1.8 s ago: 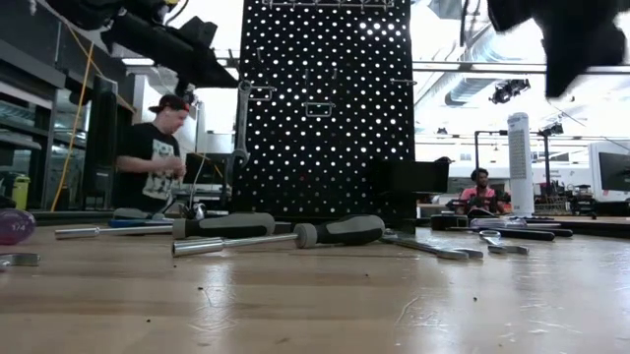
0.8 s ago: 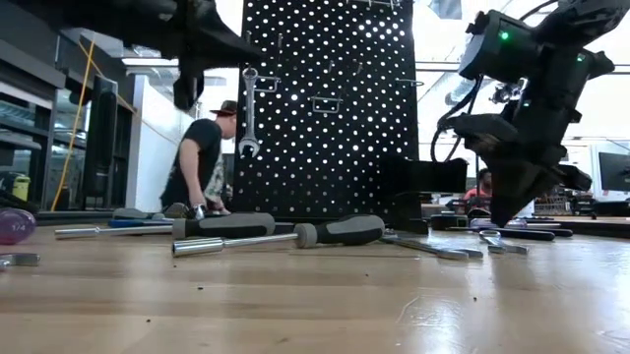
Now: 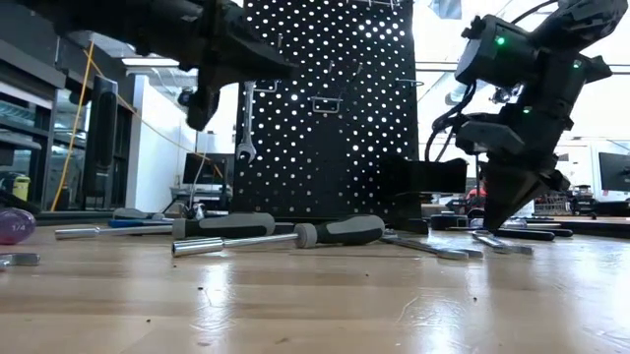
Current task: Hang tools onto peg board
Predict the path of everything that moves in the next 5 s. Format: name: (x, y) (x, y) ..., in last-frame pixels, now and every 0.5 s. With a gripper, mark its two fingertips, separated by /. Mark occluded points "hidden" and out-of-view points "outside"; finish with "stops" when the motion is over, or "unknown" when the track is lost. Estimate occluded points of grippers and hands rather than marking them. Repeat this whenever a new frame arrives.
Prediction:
silver combination wrench: (497, 242) (497, 242) (493, 242) (476, 238) (459, 234) (446, 230) (445, 230) (438, 230) (429, 235) (428, 232) (424, 210)
gray and black nut driver: (285, 236) (285, 236) (285, 236) (285, 236) (285, 236) (285, 236) (285, 235) (273, 235) (261, 236) stops
robot's left gripper: (302, 59)/(302, 59) (379, 51)/(379, 51) (385, 58)/(385, 58) (377, 77)/(377, 77) (420, 124)/(421, 122) (433, 173)/(465, 144) (399, 201)/(430, 184) (412, 215)/(448, 183) (401, 240)/(431, 219) (418, 229)/(419, 228) (412, 173)/(412, 172)
robot's right gripper: (487, 229)/(487, 229) (483, 224)/(483, 224) (469, 232)/(469, 232) (495, 245)/(495, 245) (489, 258)/(489, 258) (487, 258)/(487, 258) (484, 257)/(484, 257) (476, 253)/(476, 253) (468, 248)/(468, 248) (461, 242)/(461, 242) (464, 207)/(464, 207)

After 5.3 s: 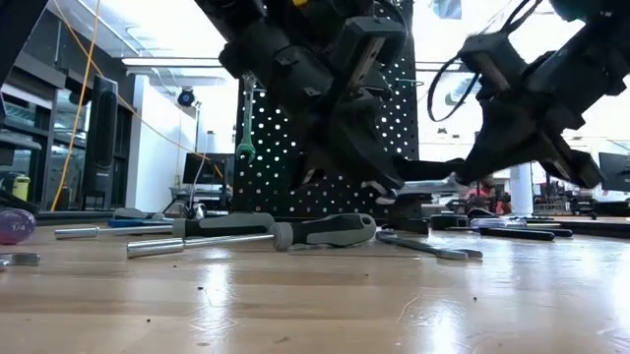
silver combination wrench: (414, 189) (377, 166) hidden hidden (195, 46) (203, 63) (213, 85) (233, 93) (263, 98) (270, 105) (260, 110)
large silver combination wrench: (429, 247) (429, 247) (429, 247) (429, 247) (429, 247) (429, 247) (429, 247) (429, 247) (429, 247) (463, 245) (496, 241)
robot's left gripper: (392, 172)/(392, 172) (343, 132)/(343, 132) outside (163, 14)/(163, 14) (175, 34)/(175, 33) (194, 69)/(196, 66) (185, 73)/(194, 54) (209, 109)/(223, 79) (225, 107)/(241, 72) (228, 108)/(243, 73) (254, 126)/(268, 94)
robot's right gripper: (460, 178)/(460, 178) (483, 126)/(489, 137) (486, 111)/(491, 120) (485, 110)/(491, 120) (485, 110)/(491, 120) (486, 110)/(491, 120) (512, 116)/(517, 128) (440, 191)/(442, 194) (381, 221)/(381, 221) (409, 250)/(409, 250) (499, 276)/(499, 276)

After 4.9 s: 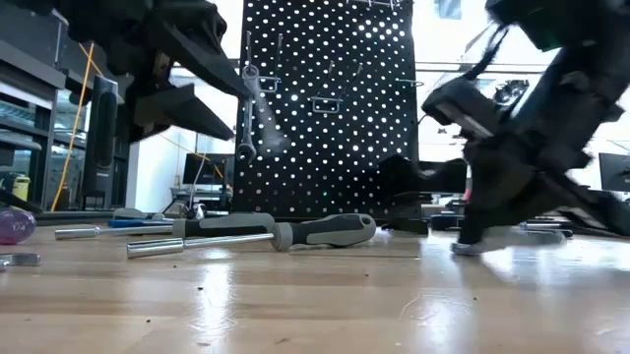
silver combination wrench: (262, 109) (251, 112) (243, 113) (254, 112) (256, 112) (254, 113) (246, 112) (244, 111) (255, 111) (252, 113) (240, 111)
large silver combination wrench: (508, 242) (450, 238) (434, 237) (444, 233) (477, 241) (527, 256) (538, 254) (540, 251) (543, 255) (544, 258) (549, 245)
gray and black nut driver: (260, 236) (260, 236) (260, 236) (278, 242) (291, 245) (299, 246) stops
robot's left gripper: (240, 120)/(254, 87) (361, 149)/(381, 117) (397, 219)/(443, 185) (439, 248)/(486, 202) (471, 199)/(473, 198) (423, 146)/(423, 145) (429, 134)/(429, 134) (435, 130)/(435, 130) stops
robot's right gripper: (488, 277)/(488, 277) (470, 267)/(470, 267) (467, 260)/(467, 260) (457, 255)/(457, 255) (442, 239)/(442, 239) (449, 207)/(449, 207) (440, 227)/(440, 227) (448, 235)/(448, 235) (473, 230)/(473, 230) (464, 231)/(464, 231) (495, 259)/(495, 259)

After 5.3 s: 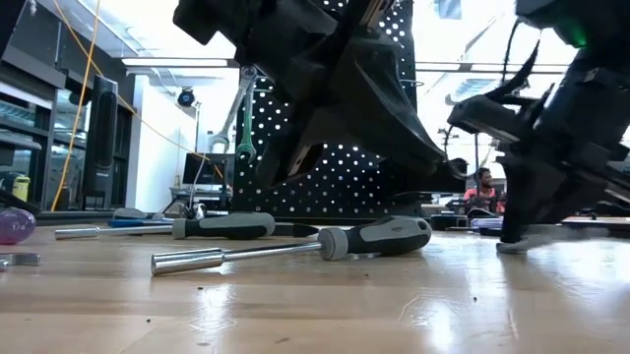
silver combination wrench: (233, 110) (248, 111) (259, 112) (259, 112) (252, 113) (251, 113) (251, 113) (250, 113) (244, 113) (248, 113) (250, 113)
large silver combination wrench: (551, 238) (493, 237) (453, 238) (490, 249) (536, 260) (525, 259) (498, 257) (476, 255) (469, 254) (447, 252) (431, 251)
gray and black nut driver: (301, 246) (301, 246) (303, 247) (310, 250) (343, 261) (285, 258) (203, 252) (138, 247) stops
robot's left gripper: (436, 138)/(436, 138) (436, 157)/(445, 147) (453, 214)/(501, 174) (476, 251)/(521, 225) (552, 243)/(552, 242) (348, 237)/(348, 237) (294, 182)/(294, 182) (302, 134)/(302, 134) (307, 121)/(307, 121) (307, 96)/(307, 96) (296, 83)/(296, 83)
robot's right gripper: (514, 256)/(514, 256) (471, 249)/(471, 249) (462, 246)/(462, 246) (455, 243)/(455, 243) (435, 228)/(435, 228) (480, 247)/(480, 247) (480, 248)/(480, 248) (458, 219)/(458, 219) (576, 269)/(576, 269) (457, 257)/(457, 257) (446, 181)/(446, 181)

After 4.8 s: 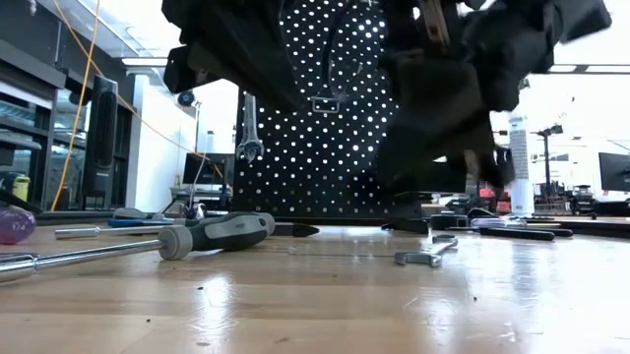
large silver combination wrench: (431, 251) (431, 251) (431, 251) (439, 245) (439, 233) (399, 234) (399, 235) (424, 234) (464, 232) (492, 243) (513, 268)
robot's left gripper: (300, 89)/(300, 89) (336, 43)/(336, 43) (358, 32)/(358, 32) (365, 34)/(365, 34) (366, 47)/(367, 45) (341, 177)/(376, 151) (354, 208)/(411, 166) (423, 238)/(484, 182) (491, 204)/(496, 199) (493, 192)/(493, 192) (481, 194)/(482, 194)
robot's right gripper: (382, 174)/(382, 174) (445, 203)/(445, 203) (445, 223)/(445, 223) (438, 243)/(438, 243) (457, 266)/(457, 266) (452, 272)/(452, 272) (448, 271)/(448, 271) (443, 268)/(443, 268) (439, 266)/(439, 266) (422, 251)/(422, 251) (423, 249)/(424, 250)

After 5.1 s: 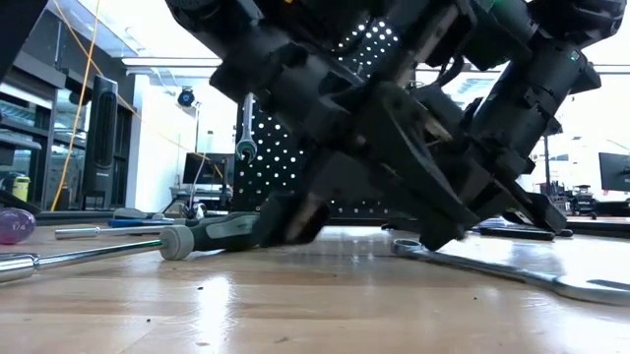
large silver combination wrench: (517, 273) (494, 263) (471, 252) (446, 244) (416, 238) (387, 233) (390, 234) (397, 236) (386, 255) (374, 255) (354, 251)
gray and black nut driver: (138, 247) (139, 247) (140, 247) (141, 247) (141, 247) (141, 247) (142, 244) (126, 246) (120, 244) (113, 247) (98, 247)
robot's left gripper: (463, 195)/(463, 195) (379, 107)/(379, 107) (371, 72)/(371, 72) (369, 73)/(369, 73) (353, 133)/(355, 131) (362, 167)/(401, 133) (370, 240)/(426, 212) (378, 255)/(436, 224) (357, 257)/(395, 244) (378, 270)/(378, 270) (301, 237)/(301, 237)
robot's right gripper: (428, 247)/(429, 248) (407, 203)/(407, 203) (402, 230)/(402, 230) (412, 266)/(412, 266) (427, 266)/(427, 266) (420, 263)/(420, 263) (414, 262)/(414, 262) (408, 260)/(408, 260) (382, 242)/(382, 242) (374, 234)/(374, 234) (405, 257)/(405, 257)

